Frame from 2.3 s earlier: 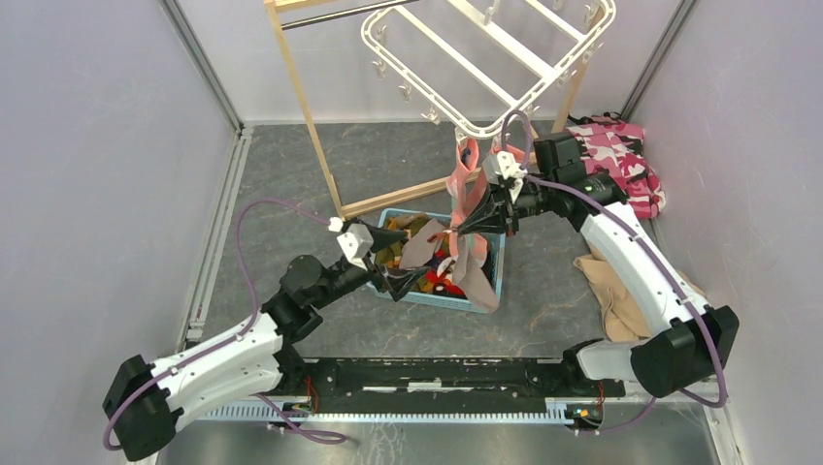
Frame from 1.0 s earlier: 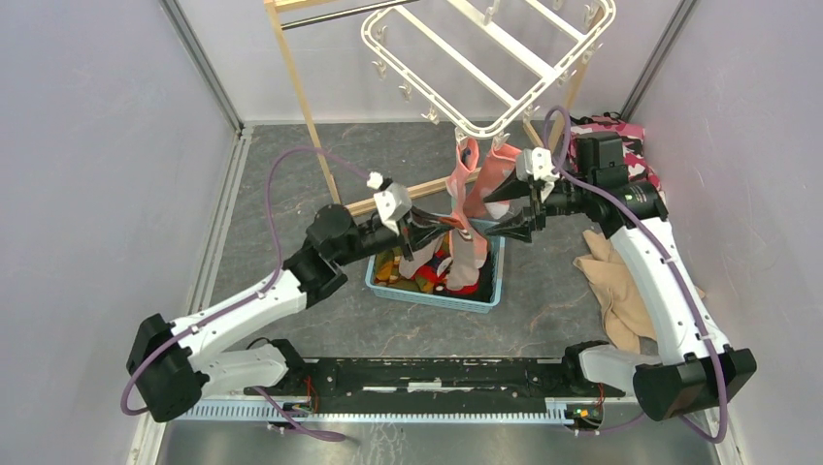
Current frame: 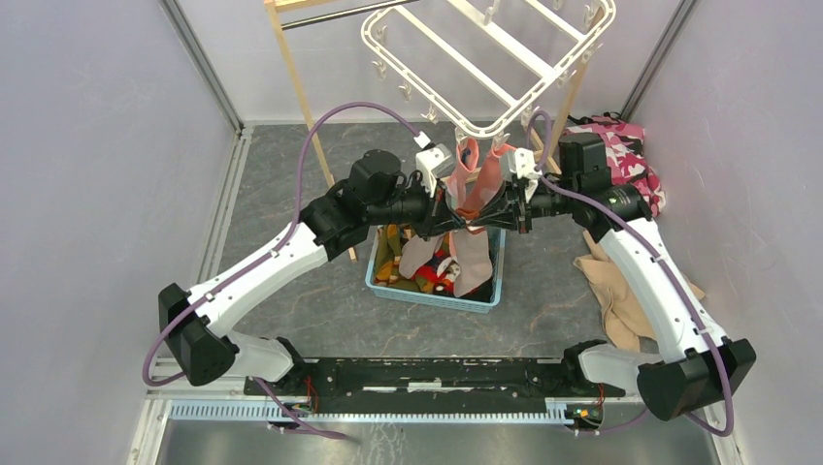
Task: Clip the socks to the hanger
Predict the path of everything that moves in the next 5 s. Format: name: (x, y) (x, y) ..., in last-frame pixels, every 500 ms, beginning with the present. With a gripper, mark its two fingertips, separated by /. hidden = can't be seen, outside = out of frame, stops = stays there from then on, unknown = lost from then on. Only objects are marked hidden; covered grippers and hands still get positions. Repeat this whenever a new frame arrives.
grey sock with striped cuff: (472, 256) (475, 249) (477, 243) (477, 245) (470, 246) (458, 246) (454, 248) (449, 249) (442, 247) (427, 247) (408, 244)
pink patterned sock: (464, 194) (464, 194) (463, 194) (463, 194) (464, 196) (465, 199) (465, 200) (465, 200) (465, 200) (435, 188) (399, 154)
pink patterned sock: (490, 181) (494, 180) (498, 180) (498, 180) (498, 180) (498, 180) (498, 180) (497, 180) (492, 181) (460, 177) (417, 158)
robot's left gripper: (464, 224)/(464, 224) (432, 220)/(447, 255) (460, 202)/(470, 225) (470, 208)/(472, 215) (468, 214)/(468, 214) (462, 217)/(462, 217) (473, 220)/(473, 220) (450, 221)/(450, 221) (443, 218)/(443, 218) (429, 217)/(429, 217) (405, 215)/(405, 215)
robot's right gripper: (471, 220)/(471, 220) (485, 213)/(485, 213) (487, 214)/(487, 214) (487, 214)/(487, 214) (505, 202)/(505, 187) (550, 166)/(562, 145) (540, 165)/(551, 142) (524, 193)/(533, 169) (495, 171)/(502, 153) (447, 149)/(453, 132) (400, 126)/(408, 105)

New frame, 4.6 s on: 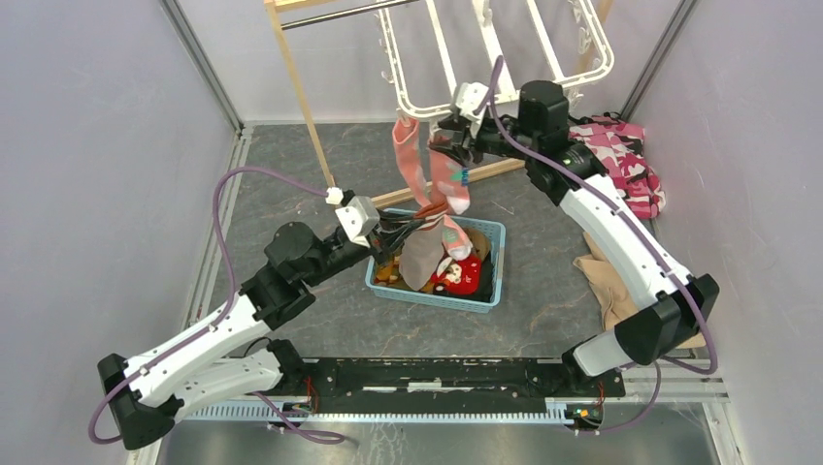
grey sock with striped cuff: (423, 247) (403, 243) (395, 243) (402, 244) (411, 228) (397, 195) (374, 159) (369, 157) (382, 184) (382, 212) (374, 214)
pink patterned sock: (423, 184) (390, 143) (387, 142) (389, 152) (391, 159) (386, 147) (383, 133) (388, 127) (396, 136) (395, 143) (395, 143)
pink patterned sock: (449, 176) (405, 152) (404, 153) (405, 160) (413, 162) (404, 151) (394, 138) (393, 139) (398, 149) stops
robot's left gripper: (425, 217)/(425, 217) (397, 214)/(397, 214) (390, 213)/(390, 213) (417, 218)/(417, 218) (416, 172)/(416, 172) (378, 125)/(378, 125) (364, 96)/(364, 96) (375, 135)/(375, 135) (380, 160)/(380, 160) (369, 180)/(369, 180) (359, 186)/(359, 186)
robot's right gripper: (431, 145)/(437, 126) (390, 123)/(400, 101) (362, 105)/(376, 81) (385, 121)/(398, 87) (401, 138)/(412, 103) (452, 140)/(465, 99) (478, 141)/(494, 102) (477, 157)/(489, 117) (477, 164)/(488, 124) (474, 190)/(480, 142) (439, 193)/(451, 159)

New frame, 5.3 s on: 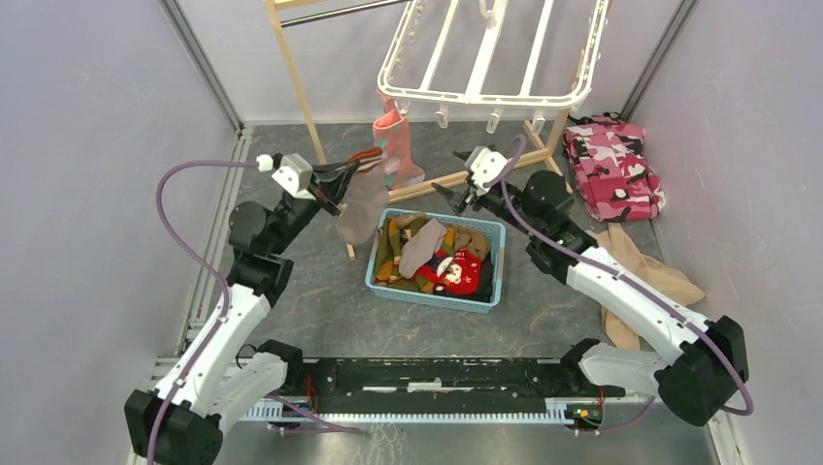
grey sock with striped cuff: (364, 198) (370, 189) (375, 192) (379, 195) (380, 196) (382, 194) (382, 193) (391, 197) (401, 194) (407, 189) (409, 185)
robot's left gripper: (358, 160)/(358, 160) (362, 154)/(362, 154) (365, 157)/(365, 157) (371, 160)/(371, 160) (372, 161)/(372, 161) (374, 159)/(374, 159) (375, 158)/(375, 158) (385, 160)/(385, 160) (416, 153)/(416, 153) (420, 144)/(420, 144) (423, 140)/(423, 140)
robot's right gripper: (434, 181)/(454, 152) (437, 153)/(459, 136) (433, 127)/(457, 113) (428, 116)/(452, 103) (425, 111)/(449, 98) (425, 109)/(446, 96) (426, 108)/(443, 97) (430, 106)/(439, 99) stops

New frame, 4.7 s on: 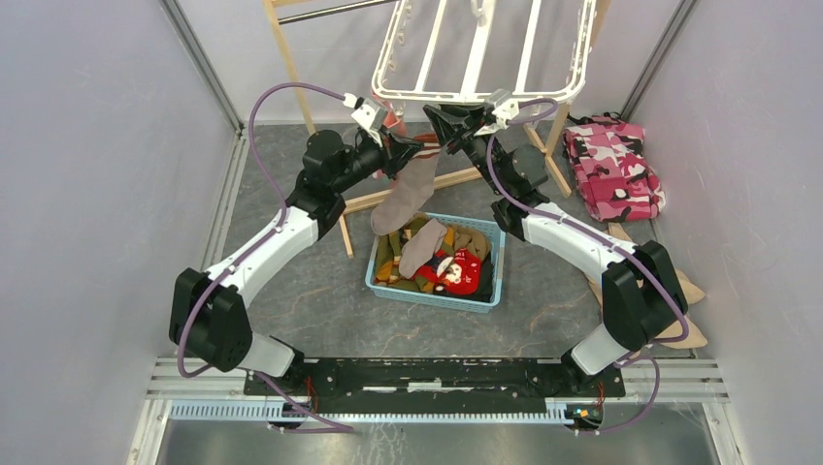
grey sock with striped cuff: (408, 188) (410, 183) (412, 178) (416, 177) (420, 176) (421, 182) (422, 189) (420, 192) (419, 195) (447, 219) (474, 241)
robot's left gripper: (422, 143)/(422, 143) (423, 139)/(423, 139) (424, 131)/(424, 131) (424, 128)/(424, 128) (425, 133)/(425, 133) (423, 142)/(423, 142) (424, 152)/(424, 152) (422, 157)/(422, 157) (421, 167)/(421, 167) (458, 219)/(458, 219) (485, 232)/(485, 232)
robot's right gripper: (427, 105)/(434, 101) (426, 106)/(433, 101) (427, 106)/(434, 101) (427, 106)/(434, 101) (417, 116)/(437, 101) (423, 115)/(444, 100) (425, 110)/(444, 98) (421, 129)/(446, 110) (444, 156)/(470, 129) (448, 176)/(472, 155) (438, 169)/(462, 155)

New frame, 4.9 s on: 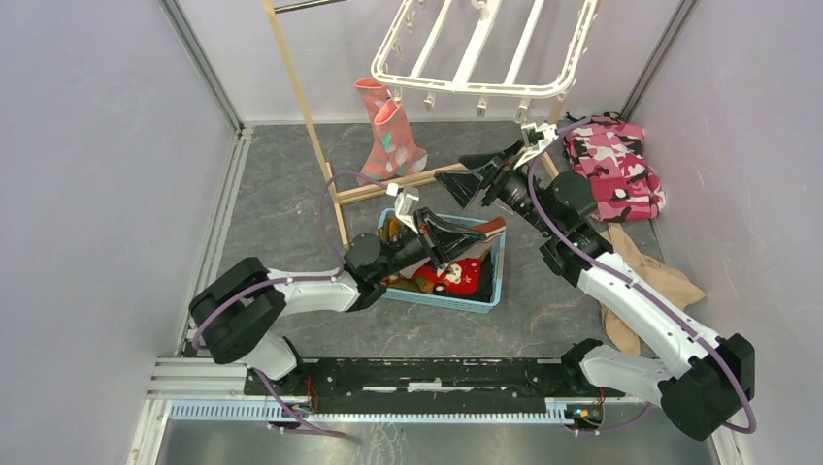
grey sock with striped cuff: (473, 240) (480, 247) (485, 245) (488, 247) (481, 258) (456, 273) (422, 254) (407, 248) (400, 249) stops
robot's left gripper: (484, 232)/(484, 232) (486, 226)/(486, 226) (493, 225)/(493, 225) (493, 221)/(493, 221) (493, 226)/(493, 226) (454, 256)/(454, 256) (417, 220)/(417, 220) (396, 222)/(396, 222) (392, 222)/(392, 222) stops
robot's right gripper: (438, 170)/(461, 156) (438, 169)/(462, 153) (423, 169)/(446, 149) (419, 170)/(439, 147) (426, 164)/(450, 144) (443, 173)/(474, 146) (426, 168)/(452, 131) (429, 143)/(451, 116) (425, 128)/(441, 109) (421, 111)/(438, 93) (421, 105)/(440, 86)

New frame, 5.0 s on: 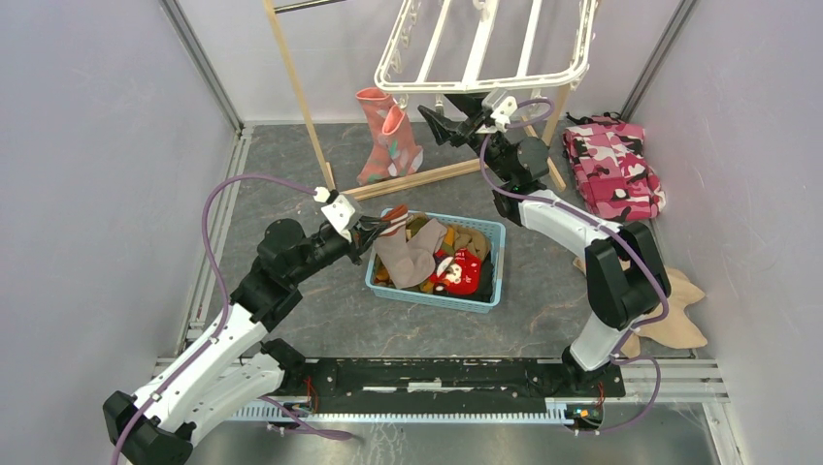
grey sock with striped cuff: (397, 248) (397, 248) (396, 248) (395, 247) (399, 241) (417, 218) (422, 197) (418, 180) (420, 177) (425, 174) (426, 161)
robot's left gripper: (389, 221)/(389, 221) (388, 220)/(388, 220) (388, 220)/(388, 220) (388, 220)/(388, 220) (397, 210)/(397, 210) (421, 172)/(421, 172) (425, 146)/(425, 146) (418, 137)/(418, 137) (424, 136)/(424, 136) (424, 130)/(424, 130) (425, 129)/(425, 129)
robot's right gripper: (421, 105)/(440, 86) (421, 105)/(438, 88) (423, 103)/(436, 90) (427, 99)/(431, 94) (426, 101)/(430, 97) (426, 103)/(430, 99) stops

